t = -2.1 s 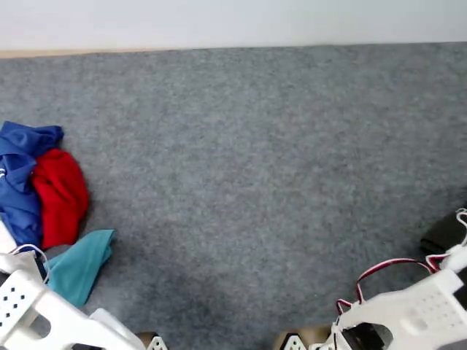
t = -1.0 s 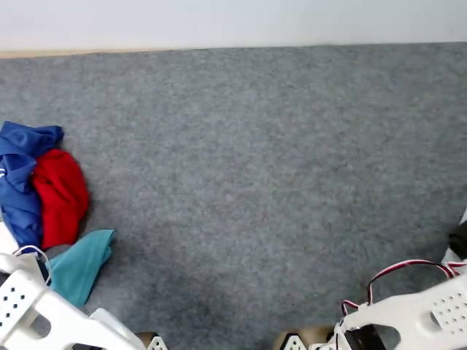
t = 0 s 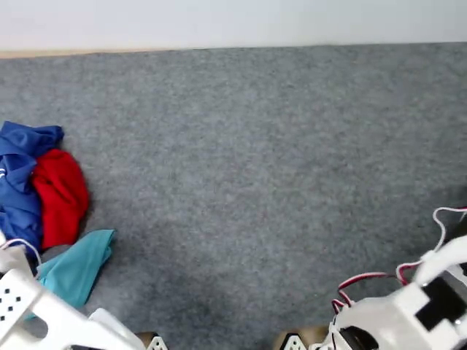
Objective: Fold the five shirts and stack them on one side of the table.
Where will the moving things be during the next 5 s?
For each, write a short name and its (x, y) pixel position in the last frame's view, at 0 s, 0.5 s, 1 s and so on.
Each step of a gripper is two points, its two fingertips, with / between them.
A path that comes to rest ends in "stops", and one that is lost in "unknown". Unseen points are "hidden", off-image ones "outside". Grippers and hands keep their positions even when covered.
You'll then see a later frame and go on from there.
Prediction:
teal shirt: (50, 277) (50, 277) (50, 277) (50, 277) (50, 277) (46, 268) (52, 237) (110, 186) (216, 149) (235, 170) (223, 190)
left gripper: (16, 278)/(28, 276) (7, 279)/(20, 277) (2, 281)/(18, 280) (0, 279)/(16, 273) (0, 271)/(9, 268) (0, 250)/(8, 249) (19, 184)/(31, 187) (102, 82)/(123, 89) (217, 30)/(234, 30) (197, 109)/(215, 109) (119, 169)/(146, 173)
right gripper: outside outside (414, 247)/(432, 253) (411, 249)/(428, 255) (411, 249)/(428, 255) (411, 249)/(428, 255) (409, 250)/(427, 256) (405, 252)/(424, 258) (401, 254)/(421, 259) (393, 251)/(414, 254) (367, 235)/(391, 232)

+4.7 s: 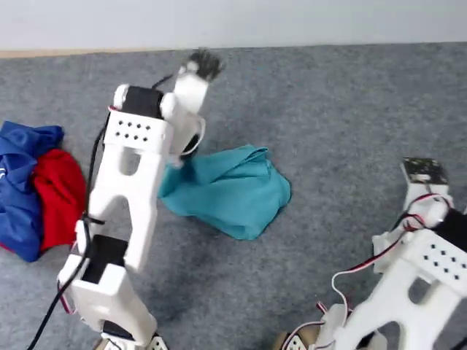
teal shirt: (223, 190) (223, 190) (223, 190) (223, 190) (223, 190) (223, 190) (223, 190) (223, 190) (223, 189) (225, 184) (234, 178)
left gripper: (160, 165)/(181, 169) (91, 172)/(123, 176) (83, 185)/(114, 189) (74, 198)/(106, 202) (74, 199)/(106, 203) (75, 201)/(106, 205) (77, 207)/(109, 213) (77, 207)/(109, 213) (77, 207)/(109, 213) (76, 205)/(108, 210) (77, 191)/(108, 194)
right gripper: (387, 249)/(409, 251) (354, 225)/(379, 219) (317, 196)/(337, 184) (281, 167)/(296, 149) (266, 165)/(274, 142) (257, 167)/(260, 147) (261, 162)/(263, 147) (258, 158)/(260, 147) (256, 151)/(258, 145) (268, 139)/(270, 131) (318, 144)/(320, 135)

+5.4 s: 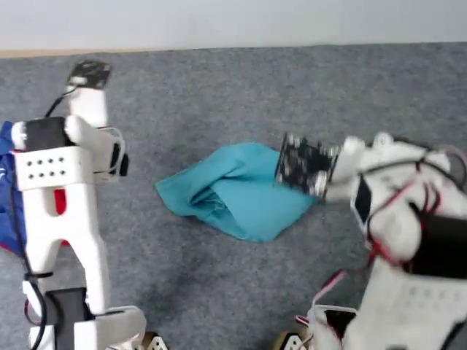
teal shirt: (244, 191) (243, 198) (242, 204) (242, 201) (238, 195) (235, 210) (235, 216) stops
left gripper: (92, 169)/(124, 175) (155, 155)/(184, 165) (211, 146)/(236, 160) (223, 147)/(237, 157) (207, 142)/(216, 147) (161, 183)/(182, 198) (143, 193)/(169, 212) (140, 203)/(160, 224) (146, 203)/(165, 225) (150, 203)/(169, 227) (152, 204)/(171, 227)
right gripper: (350, 194)/(353, 184) (347, 220)/(352, 210) (345, 240)/(350, 231) (345, 239)/(350, 230) (345, 238)/(350, 229) (345, 234)/(350, 224) (351, 230)/(356, 221) stops

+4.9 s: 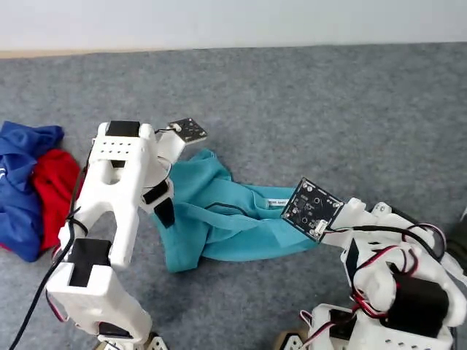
teal shirt: (235, 216) (235, 216) (235, 213) (241, 197) (251, 174) (262, 152) (256, 168) (250, 199) (244, 235) (237, 210) (231, 143)
left gripper: (150, 203)/(169, 227) (161, 212)/(173, 227) (161, 206)/(169, 214) (141, 171)/(151, 176) (114, 126)/(127, 128) (87, 81)/(103, 80) (47, 76)/(64, 83) (12, 132)/(21, 141) (0, 187)/(1, 195) (0, 148)/(0, 156) (0, 61)/(0, 68)
right gripper: (352, 230)/(358, 220) (352, 230)/(358, 220) (352, 230)/(358, 220) (374, 209)/(381, 201) (410, 174)/(420, 168) (447, 139)/(459, 136) (463, 136)/(466, 135) (466, 169)/(466, 170) (466, 204)/(466, 205) (466, 163)/(466, 164) (466, 79)/(466, 80)

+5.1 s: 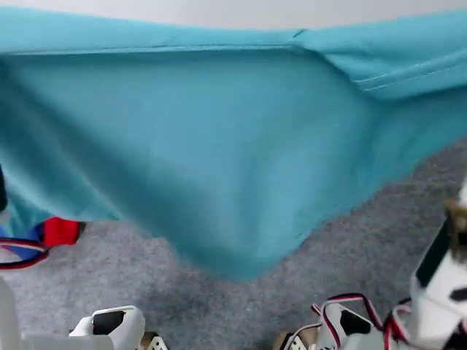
teal shirt: (230, 130) (248, 139) (91, 204) (120, 225) (131, 233) (131, 236) (131, 236) (131, 236) (131, 236) (132, 231) (133, 224)
left gripper: (0, 44)/(0, 51) (0, 40)/(0, 47) (20, 80)/(38, 90) (44, 118)/(58, 124) (67, 206)/(77, 207) (63, 241)/(74, 243) (65, 243)/(76, 245) (65, 244)/(76, 245) (65, 244)/(76, 245) (60, 233)/(71, 234) (54, 219)/(65, 221)
right gripper: (466, 62)/(466, 63) (466, 66)/(466, 69) outside (466, 131)/(466, 131) (369, 149)/(405, 125) (259, 232)/(279, 212) (209, 248)/(217, 226) (189, 250)/(193, 229) (185, 245)/(189, 232) (184, 220)/(188, 210) (183, 191)/(188, 183)

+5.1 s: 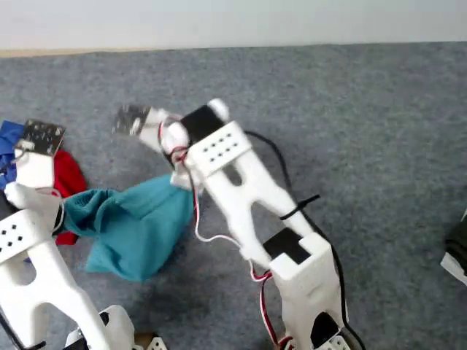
teal shirt: (134, 223) (174, 182) (214, 176) (255, 170) (274, 177) (274, 200) (269, 215) (267, 212) (268, 199) (268, 186) (270, 172)
left gripper: (53, 217)/(64, 218) (93, 169)/(105, 172) (72, 125)/(86, 132) (51, 81)/(67, 93) (43, 91)/(59, 104) (31, 135)/(48, 148) (33, 155)/(51, 167) (55, 149)/(71, 159) (87, 131)/(102, 138) (119, 112)/(132, 117) (152, 90)/(165, 93)
right gripper: (182, 185)/(188, 177) (247, 115)/(254, 106) (347, 115)/(351, 108) (447, 114)/(448, 109) (466, 103)/(466, 100) (466, 137)/(466, 135) (466, 151)/(466, 148) (448, 139)/(451, 134) (417, 114)/(423, 108) (386, 90)/(396, 82) (378, 58)/(389, 51)

